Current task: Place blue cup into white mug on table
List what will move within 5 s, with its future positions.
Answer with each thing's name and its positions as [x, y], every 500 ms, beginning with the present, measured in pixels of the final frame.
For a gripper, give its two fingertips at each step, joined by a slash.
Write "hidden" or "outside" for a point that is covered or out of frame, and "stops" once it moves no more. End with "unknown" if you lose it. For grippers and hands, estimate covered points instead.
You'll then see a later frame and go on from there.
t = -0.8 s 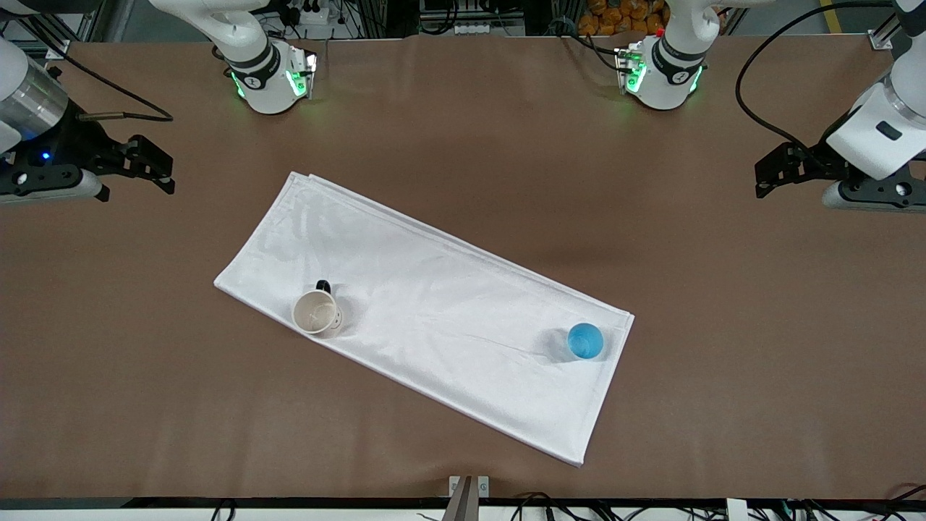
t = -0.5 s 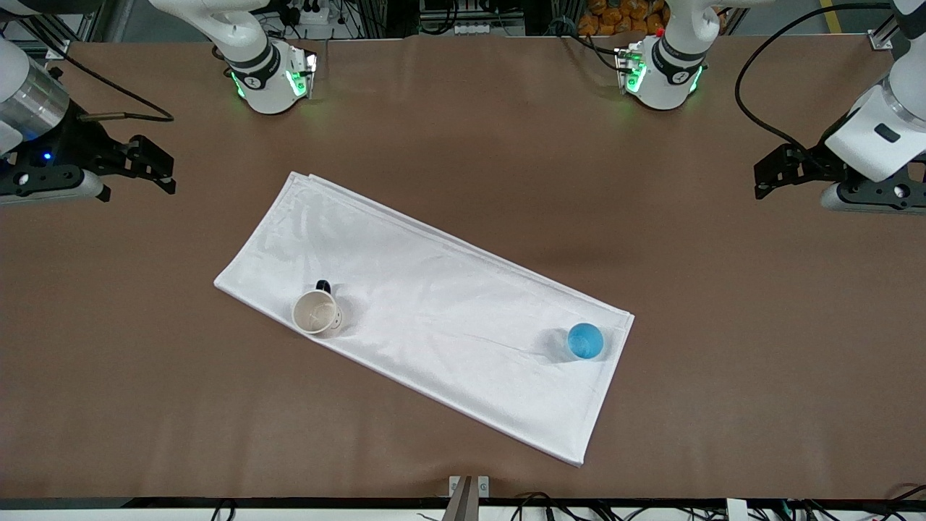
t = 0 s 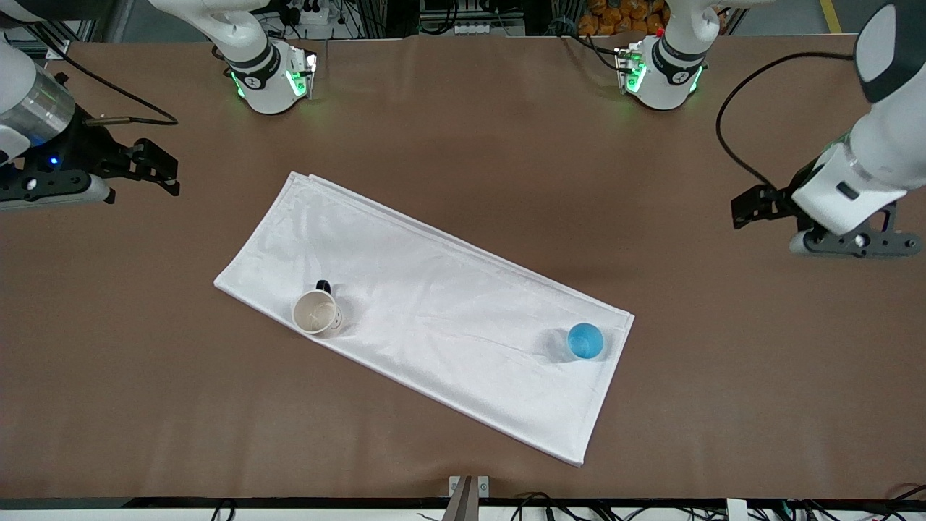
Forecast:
white mug: [318, 311] [318, 311] [318, 311] [318, 311] [318, 311] [318, 311] [320, 314] [361, 300] [450, 253] [517, 221] [525, 220]
blue cup: [584, 342] [584, 342] [584, 342] [584, 342] [584, 342] [584, 342] [587, 344] [617, 334] [649, 309] [662, 285] [654, 270]
left gripper: [176, 194]/[111, 203] [227, 204]/[171, 211] [282, 230]/[236, 238] [316, 250]/[277, 258] [332, 267]/[298, 274] [334, 280]/[311, 284] [332, 289]/[319, 289] [370, 274]/[356, 274] [456, 226]/[442, 226] [522, 195]/[509, 195] [530, 195]/[517, 195]
right gripper: [736, 227]/[797, 233] [684, 287]/[738, 294] [613, 318]/[657, 326] [584, 336]/[622, 344] [584, 340]/[616, 347] [586, 339]/[609, 345] [593, 340]/[606, 345] [625, 329]/[636, 333] [658, 302]/[669, 307] [670, 277]/[682, 281] [663, 261]/[675, 266]

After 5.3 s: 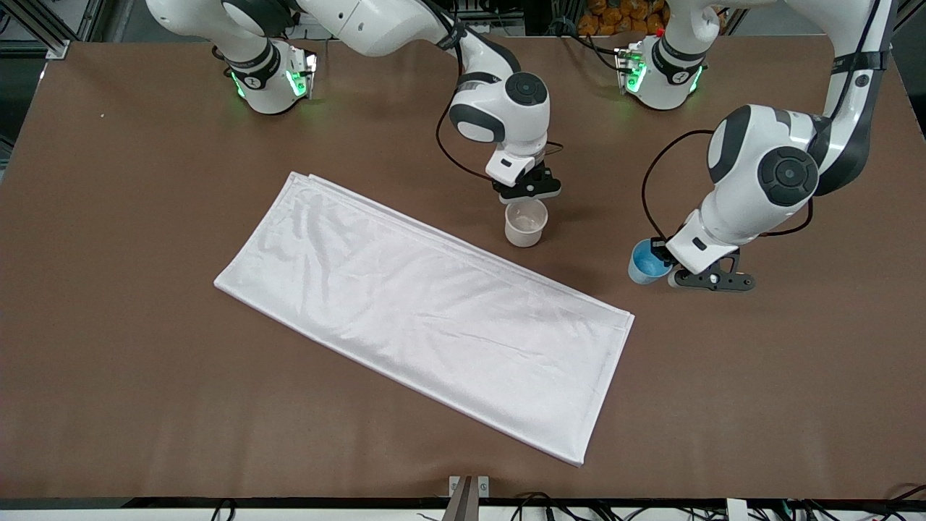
blue cup: [648, 262] [641, 258] [618, 245] [573, 219] [538, 207] [525, 214] [530, 221] stops
left gripper: [530, 197]/[517, 197] [542, 184]/[510, 187] [531, 153]/[480, 158] [452, 144]/[392, 148] [349, 171]/[282, 174] [260, 197]/[192, 198] [172, 208]/[104, 211] [149, 207]/[80, 211] [138, 199]/[67, 204] [134, 193]/[65, 202] [137, 189]/[70, 199]
right gripper: [657, 253]/[668, 258] [649, 249]/[661, 253] [624, 235]/[636, 239] [577, 209]/[588, 214] [541, 199]/[553, 203] [530, 209]/[544, 214] [534, 223]/[554, 229] [619, 287]/[662, 292] [654, 300]/[704, 304] [690, 294]/[745, 299] [716, 261]/[776, 264]

